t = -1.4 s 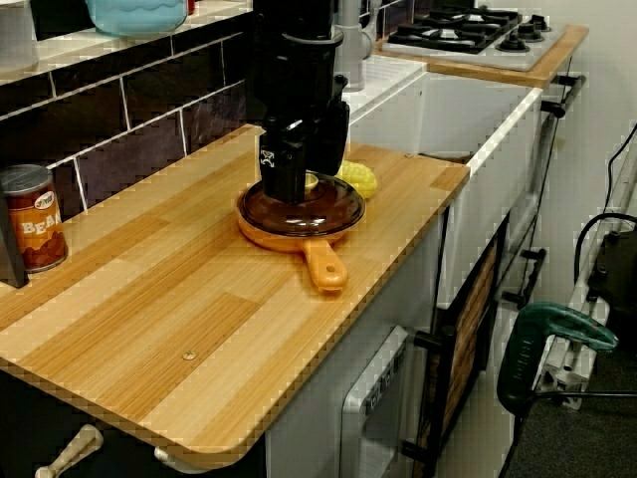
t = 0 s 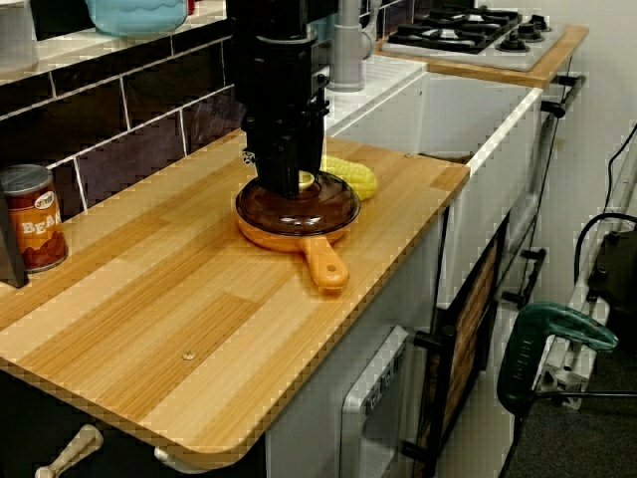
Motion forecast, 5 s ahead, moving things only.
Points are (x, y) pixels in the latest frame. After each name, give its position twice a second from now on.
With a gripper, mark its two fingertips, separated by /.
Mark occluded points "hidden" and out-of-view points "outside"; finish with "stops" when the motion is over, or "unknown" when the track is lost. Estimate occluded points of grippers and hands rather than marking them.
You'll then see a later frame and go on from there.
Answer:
brown transparent lid with yellow knob: (298, 202) (306, 193) (314, 183) (322, 174) (314, 176) (301, 181) (308, 190) (315, 197) (310, 195) (305, 194) (301, 194)
black robot gripper: (284, 194)/(306, 176) (291, 185)/(313, 168) (299, 176)/(321, 159) (306, 166)/(328, 150) (298, 168)/(321, 152) (286, 172)/(310, 156) (292, 182)/(316, 165) (300, 190)/(323, 172) (295, 188)/(318, 170) (290, 186)/(314, 168) (285, 186)/(310, 168)

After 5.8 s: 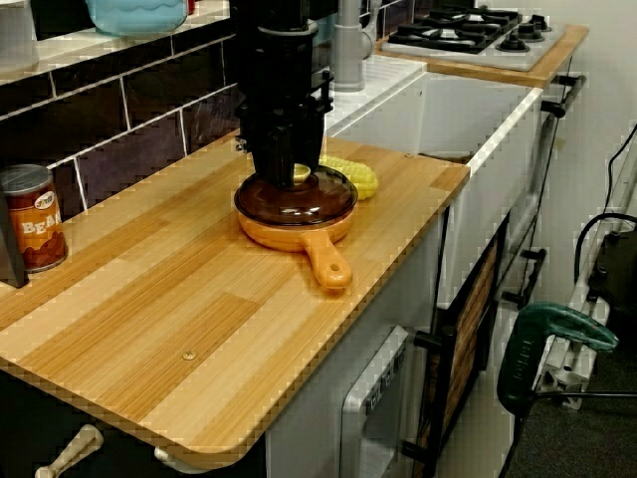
brown transparent lid with yellow knob: (296, 195) (294, 196) (292, 198) (292, 198) (292, 198) (291, 198) (288, 198) (283, 199) (255, 214) (223, 232) (202, 245)
black robot gripper: (279, 187)/(304, 170) (275, 188)/(307, 169) (270, 190)/(310, 167) (275, 182)/(317, 159) (287, 168)/(326, 146) (302, 166)/(340, 145) (312, 169)/(348, 148) (314, 181)/(351, 158) (314, 188)/(351, 164) (313, 194)/(350, 169) (315, 195)/(352, 169)

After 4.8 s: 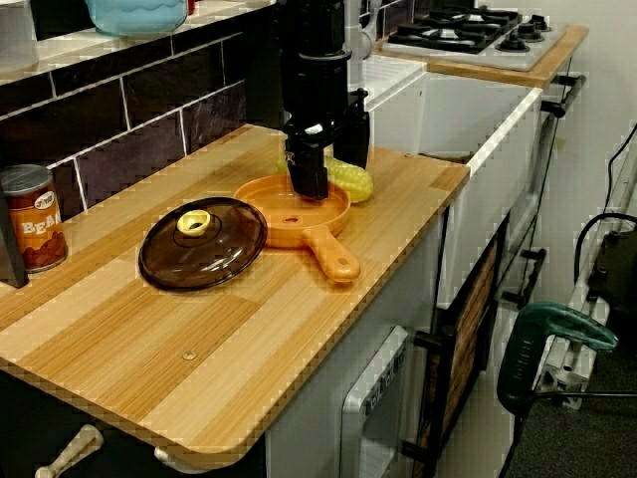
brown transparent lid with yellow knob: (203, 243) (200, 247) (197, 252) (194, 256) (193, 257) (193, 257) (193, 257) (173, 272) (152, 287) (144, 293) (143, 293)
orange frying pan: (297, 219) (302, 208) (307, 197) (312, 185) (309, 187) (303, 191) (298, 195) (271, 212) (245, 229) (236, 236) (239, 236)
yellow toy corn cob: (328, 176) (334, 168) (339, 159) (344, 151) (342, 151) (338, 154) (333, 156) (306, 169) (280, 182) (272, 187) (277, 186)
black robot gripper: (313, 198)/(349, 171) (319, 191)/(355, 164) (326, 184)/(361, 158) (332, 177)/(367, 151) (330, 178)/(365, 152) (326, 182)/(360, 156) (322, 185)/(355, 159) (296, 199)/(330, 171) (269, 213)/(304, 183) (261, 211)/(297, 179) (266, 197)/(302, 164)

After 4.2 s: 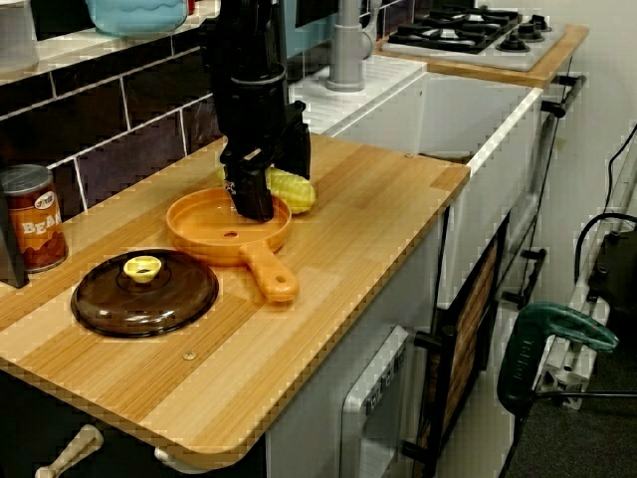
yellow toy corn cob: (269, 187) (274, 186) (279, 185) (285, 184) (286, 184) (286, 184) (286, 184) (286, 184) (286, 184) (286, 184) hidden
black robot gripper: (258, 219)/(294, 187) (263, 205)/(299, 173) (268, 192)/(304, 159) (274, 178)/(309, 144) (273, 176)/(309, 141) (272, 179)/(309, 145) (272, 193)/(315, 163) (266, 213)/(316, 186) (256, 238)/(314, 211) (248, 261)/(312, 235) (248, 279)/(314, 249)

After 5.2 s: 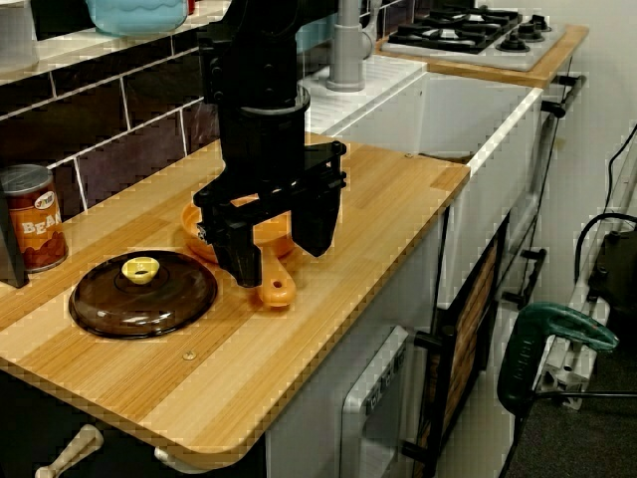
brown transparent lid with yellow knob: (142, 294) (142, 294) (142, 294) (141, 294) (136, 297) (131, 300) stops
orange frying pan: (245, 235) (244, 235) (244, 235) (243, 235) (240, 236) (237, 236) (236, 215) (236, 190) (239, 160) (245, 132) (256, 113)
black robot gripper: (248, 286)/(315, 255) (251, 291)/(316, 259) (254, 296)/(317, 263) (259, 300)/(319, 267) (271, 304)/(319, 275) (282, 308)/(320, 283) (285, 286)/(321, 262) (285, 257)/(322, 233) (287, 223)/(324, 201) (294, 189)/(330, 169) (306, 165)/(341, 145)

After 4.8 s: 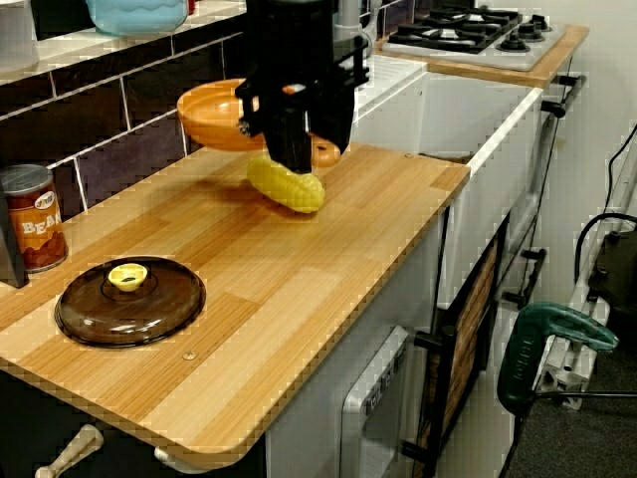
orange frying pan: (249, 118) (267, 104) (285, 90) (303, 76) (310, 67) (314, 60) (319, 52) (325, 41) (331, 31) (338, 40) (342, 45)
black robot gripper: (299, 172)/(334, 152) (317, 154)/(352, 135) (335, 136)/(369, 118) (354, 117)/(386, 100) (362, 108)/(393, 91) (367, 102)/(399, 84) (373, 94)/(404, 76) (378, 84)/(410, 66) (384, 74)/(416, 57) (388, 80)/(419, 66) (390, 84)/(421, 72)

